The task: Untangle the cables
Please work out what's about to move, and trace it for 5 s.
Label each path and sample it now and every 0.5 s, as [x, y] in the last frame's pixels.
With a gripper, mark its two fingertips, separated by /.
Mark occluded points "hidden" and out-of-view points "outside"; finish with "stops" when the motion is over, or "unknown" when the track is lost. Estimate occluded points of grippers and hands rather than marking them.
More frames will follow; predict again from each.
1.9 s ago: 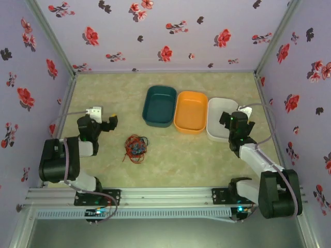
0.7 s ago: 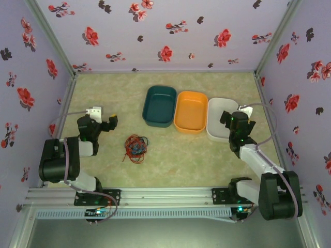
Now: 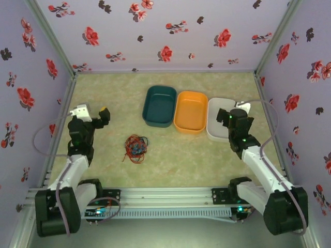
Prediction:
tangled cable bundle: [136, 148] [136, 148] [136, 148] [142, 146] [150, 145] [153, 144] [152, 145] [152, 144] [152, 144] [152, 143] [149, 141]
red cable: [136, 147] [136, 147] [136, 147] [143, 145] [150, 144] [154, 144] [153, 144] [153, 144] [153, 144] [154, 142] [154, 136]
red cable: [133, 150] [133, 150] [133, 150] [140, 148] [147, 146] [150, 145] [149, 146] [149, 145] [149, 145] [149, 144] [147, 143]
red cable: [136, 148] [136, 148] [136, 148] [142, 146] [150, 145] [153, 144] [152, 145] [152, 144] [152, 144] [152, 143] [149, 142]
robot's left gripper: [86, 110]/[104, 107] [114, 122]/[130, 120] [120, 140]/[135, 135] [135, 141]/[137, 140] [149, 137]/[150, 137] [146, 139]/[149, 138] [144, 139]/[148, 138] [145, 138]/[149, 137] [145, 138]/[149, 137] [144, 137]/[148, 137] [140, 139]/[142, 138]
robot's right gripper: [225, 110]/[244, 116] [193, 111]/[211, 112] [165, 130]/[175, 128] [154, 139]/[161, 137] [159, 138]/[164, 137] [165, 141]/[170, 141] [163, 143]/[168, 142] [158, 140]/[164, 139] [159, 141]/[164, 140] [161, 141]/[164, 140] [170, 129]/[171, 129]

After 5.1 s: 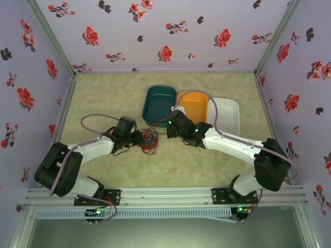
tangled cable bundle: [148, 141] [148, 141] [147, 141] [145, 143] [140, 146] [135, 148] stops
red cable: [154, 135] [158, 125] [163, 111] [170, 104] [180, 105] [193, 101] [221, 99] [231, 91] [232, 95] [224, 110] [220, 117]
red cable: [146, 143] [146, 143] [144, 143] [141, 145] [134, 148] [130, 149] [129, 150] stops
red cable: [148, 142] [147, 142] [146, 142] [143, 144] [137, 147] [132, 148] stops
robot's left gripper: [139, 138]/[141, 138] [138, 139]/[140, 138] [136, 141]/[138, 141] [133, 142]/[134, 142] [127, 146]/[127, 146] [121, 148]/[122, 148] [117, 151]/[120, 149] [111, 146]/[126, 140] [105, 146]/[122, 139] [101, 144]/[118, 136] [101, 144]/[118, 136]
robot's right gripper: [172, 125]/[173, 125] [178, 109]/[178, 109] [180, 90]/[181, 90] [190, 86]/[191, 86] [206, 86]/[207, 86] [223, 86]/[224, 86] [244, 82]/[244, 82] [245, 73]/[246, 73] [252, 72]/[253, 72] [240, 99]/[240, 99] [233, 115]/[234, 115]

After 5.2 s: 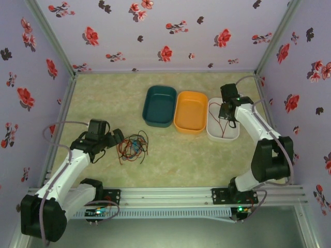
tangled cable bundle: [133, 147] [133, 147] [133, 147] [133, 147] [134, 147] [134, 148] [135, 148] [137, 148] [139, 149] [139, 149] [142, 148]
red cable: [131, 148] [131, 148] [131, 148] [131, 148] [132, 148] [133, 149] [133, 149] [135, 149] [137, 150] [137, 150] [140, 150]
robot's left gripper: [102, 144]/[119, 136] [103, 142]/[120, 134] [105, 141]/[121, 133] [105, 142]/[121, 134] [114, 143]/[126, 137] [118, 142]/[127, 137] [123, 143]/[131, 139] [131, 143]/[139, 140] [120, 137]/[132, 131] [109, 148]/[119, 141] [125, 146]/[129, 143]
robot's right gripper: [231, 116]/[231, 116] [228, 119]/[228, 119] [223, 116]/[227, 117] [225, 103]/[234, 105] [229, 112]/[238, 115] [229, 129]/[234, 131] [231, 130]/[231, 130] [228, 124]/[232, 126] [222, 116]/[229, 118] [163, 121]/[171, 119] [145, 124]/[152, 122]

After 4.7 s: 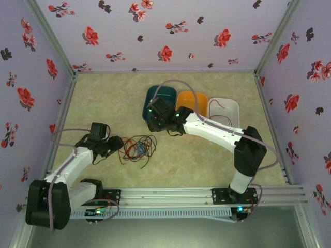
tangled cable bundle: [139, 149] [144, 148] [147, 148] [151, 147] stops
red cable: [129, 150] [134, 149] [137, 147] [141, 145] [141, 144] [139, 139] [138, 122] [149, 104] [173, 103] [201, 112] [223, 119]
red cable: [137, 150] [142, 149] [146, 149] [150, 148] stops
robot's left gripper: [114, 149]/[121, 144] [132, 144]/[136, 142] [134, 134]/[139, 131] [100, 145]/[113, 132] [98, 147]/[110, 134] [98, 148]/[110, 135] [98, 143]/[109, 130] [99, 142]/[110, 129] [101, 140]/[112, 127] [104, 138]/[116, 125] [113, 130]/[125, 120]
robot's right gripper: [152, 124]/[160, 122] [146, 127]/[152, 125] [149, 128]/[154, 126] [142, 132]/[148, 129] [139, 133]/[144, 130] [139, 131]/[140, 131] [142, 111]/[142, 111] [157, 93]/[158, 93] [195, 91]/[196, 91] [230, 102]/[231, 102] [239, 113]/[239, 113]

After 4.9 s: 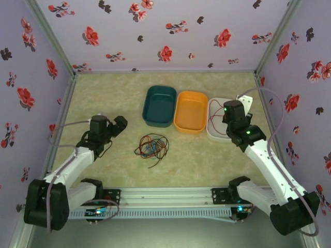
red cable: [223, 119] [222, 121] [221, 123] [221, 125] stops
robot's left gripper: [111, 132]/[123, 121] [117, 129]/[129, 119] [117, 129]/[129, 119] [115, 129]/[127, 119] [117, 128]/[130, 119] [126, 133]/[139, 124] [127, 133]/[140, 124] [124, 137]/[137, 127] [121, 139]/[134, 128] stops
robot's right gripper: [238, 111]/[238, 111] [238, 117]/[238, 117] [232, 119]/[233, 119] [228, 119]/[235, 123] [221, 114]/[234, 121] [188, 110]/[207, 114] [159, 117]/[177, 116] [146, 130]/[157, 127] [147, 137]/[153, 134] [146, 139]/[151, 137] [148, 139]/[148, 139]

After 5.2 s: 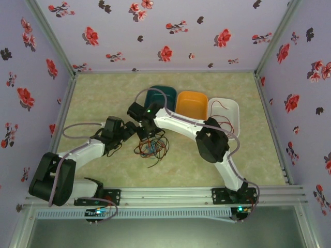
tangled cable bundle: [153, 147] [153, 144] [155, 143] [155, 143] [154, 144] [151, 144] [143, 147] stops
red cable: [152, 147] [151, 143] [153, 141] [153, 140] [151, 139] [149, 134] [151, 128] [161, 123] [171, 119] [191, 113] [212, 106]
robot's left gripper: [121, 139]/[133, 128] [125, 133]/[136, 126] [133, 141]/[143, 136] [139, 142]/[141, 141] [136, 139]/[137, 139] [132, 139]/[134, 137] [125, 145]/[128, 144] [128, 142]/[129, 141] [131, 137]/[133, 136] [123, 145]/[126, 143] [124, 145]/[124, 145]
robot's right gripper: [146, 137]/[147, 137] [147, 127]/[148, 127] [147, 126]/[148, 126] [151, 127]/[151, 126] [158, 126]/[159, 126] [163, 123]/[163, 123] [168, 117]/[168, 117] [176, 113]/[176, 113] [190, 111]/[190, 111] [208, 103]/[208, 103] [225, 94]/[226, 94]

